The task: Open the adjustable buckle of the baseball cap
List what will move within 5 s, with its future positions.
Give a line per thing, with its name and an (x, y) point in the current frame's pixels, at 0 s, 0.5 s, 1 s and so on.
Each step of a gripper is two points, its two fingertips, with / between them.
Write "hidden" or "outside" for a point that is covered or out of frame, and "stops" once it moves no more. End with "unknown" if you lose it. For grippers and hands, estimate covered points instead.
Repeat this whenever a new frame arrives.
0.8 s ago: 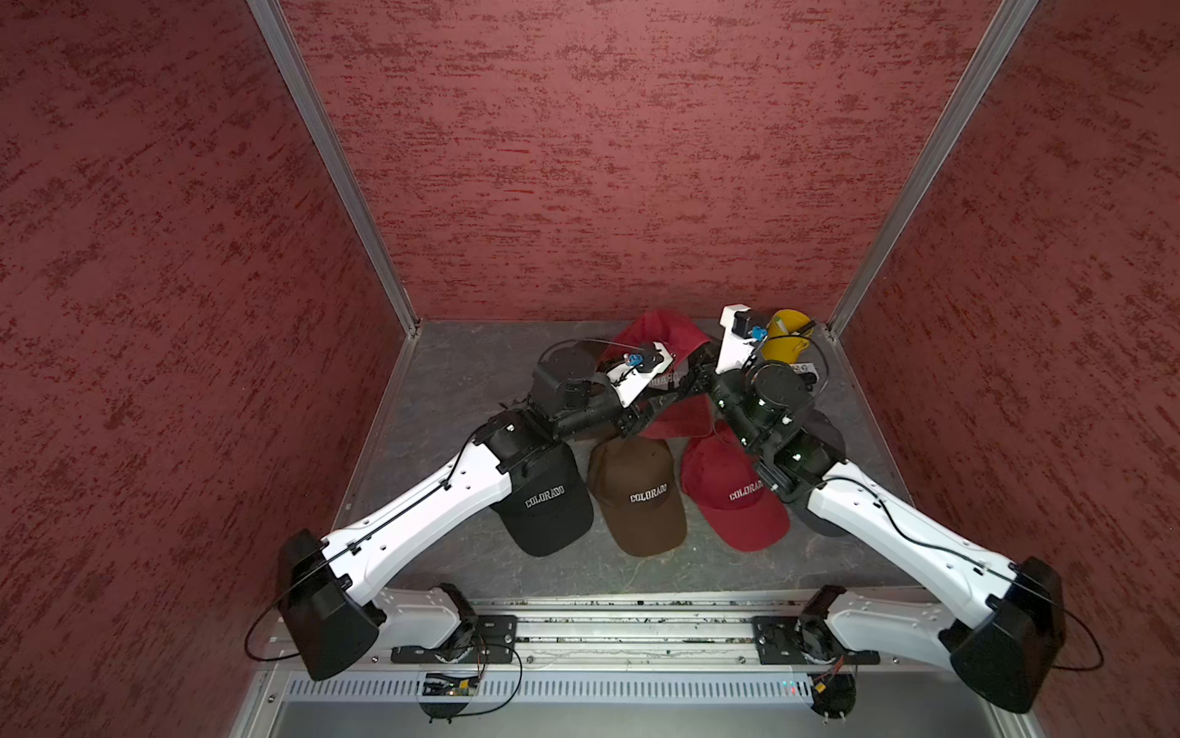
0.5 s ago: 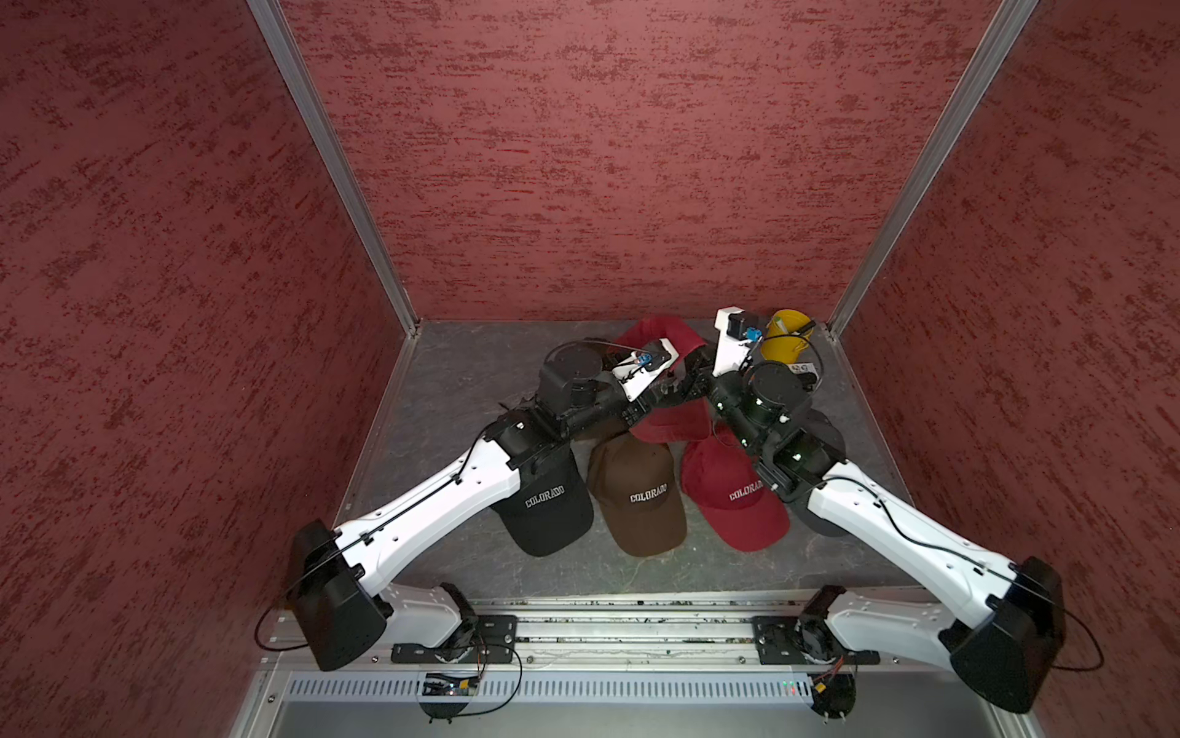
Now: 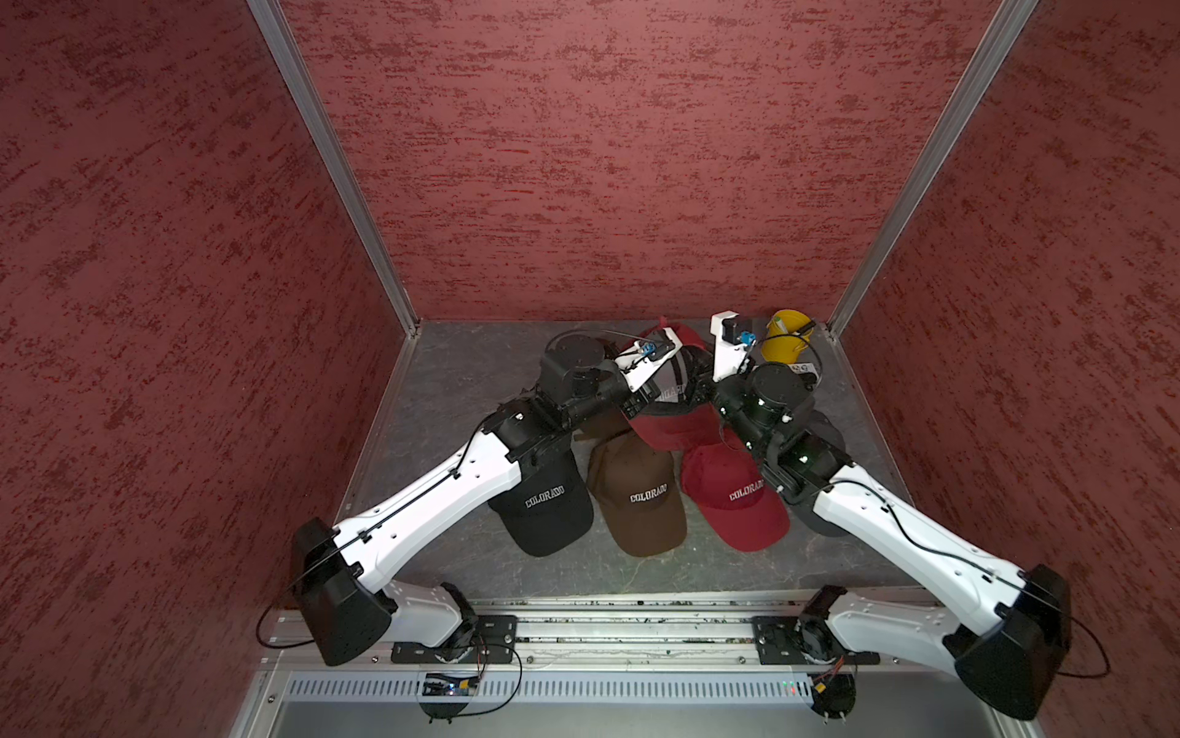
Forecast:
red baseball cap: (671, 387) (673, 393) (669, 411) (672, 411) (677, 407) (672, 411) (667, 417) (664, 423) (665, 418) (682, 380) (690, 361)
left gripper: (675, 376)/(677, 386) (675, 376)/(677, 384) (673, 376)/(675, 384) (675, 374)/(677, 382) (676, 373)/(678, 381) (676, 373)/(678, 380) (677, 373)/(678, 380) (677, 376)/(678, 383) (680, 378)/(681, 385) (666, 374)/(667, 381) (635, 361)/(634, 379)
right gripper: (688, 375)/(691, 384) (688, 376)/(688, 386) (688, 380)/(686, 387) (690, 376)/(686, 383) (690, 375)/(686, 381) (687, 375)/(684, 380) (686, 375)/(682, 380) (686, 381)/(682, 386) (693, 376)/(688, 382) (710, 355)/(707, 364) (712, 318)/(709, 326)

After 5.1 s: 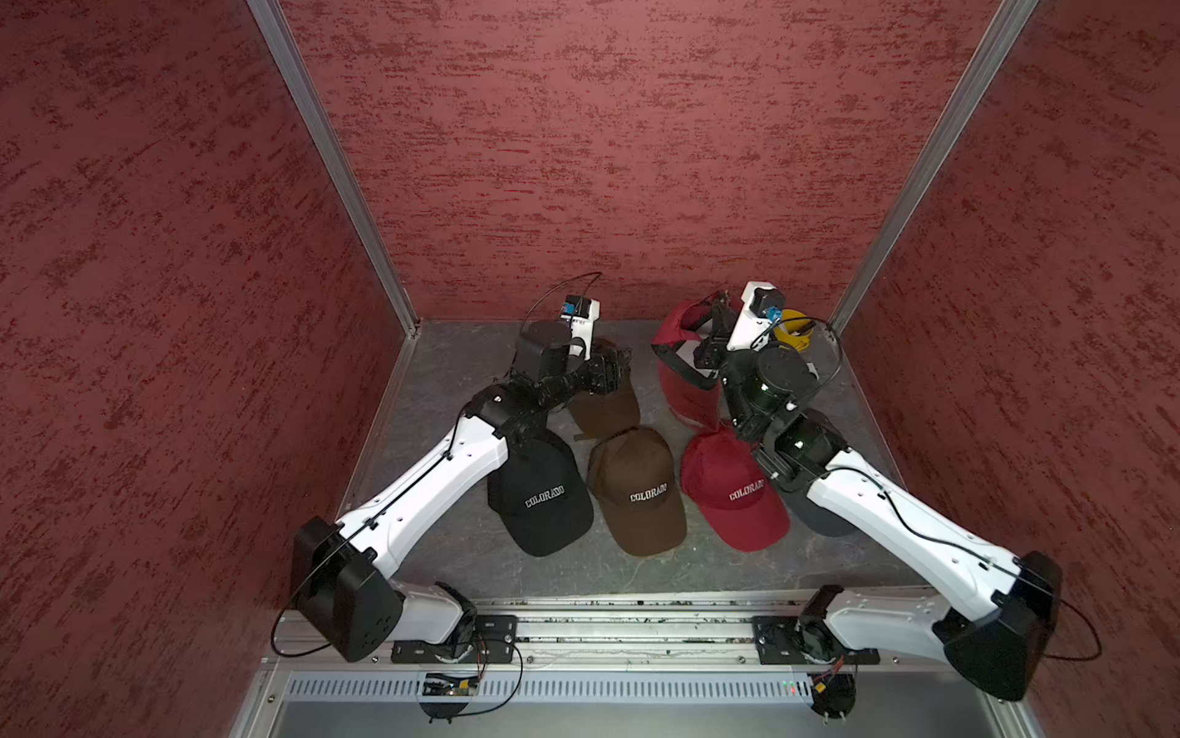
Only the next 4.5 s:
left gripper: (629, 358)/(627, 378) (699, 419)/(695, 437) (699, 413)/(701, 428) (686, 386)/(687, 398) (679, 368)/(679, 379) (688, 386)/(688, 396) (689, 386)/(689, 404) (552, 417)/(572, 418) (477, 441)/(500, 445) (487, 437)/(511, 441)
right gripper: (712, 310)/(708, 317) (710, 303)/(706, 310) (712, 303)/(708, 310) (755, 310)/(746, 338) (786, 322)/(774, 365) (772, 351)/(761, 386) (752, 371)/(742, 400) (787, 428)/(769, 438) (801, 452)/(783, 460) (793, 439)/(773, 446)

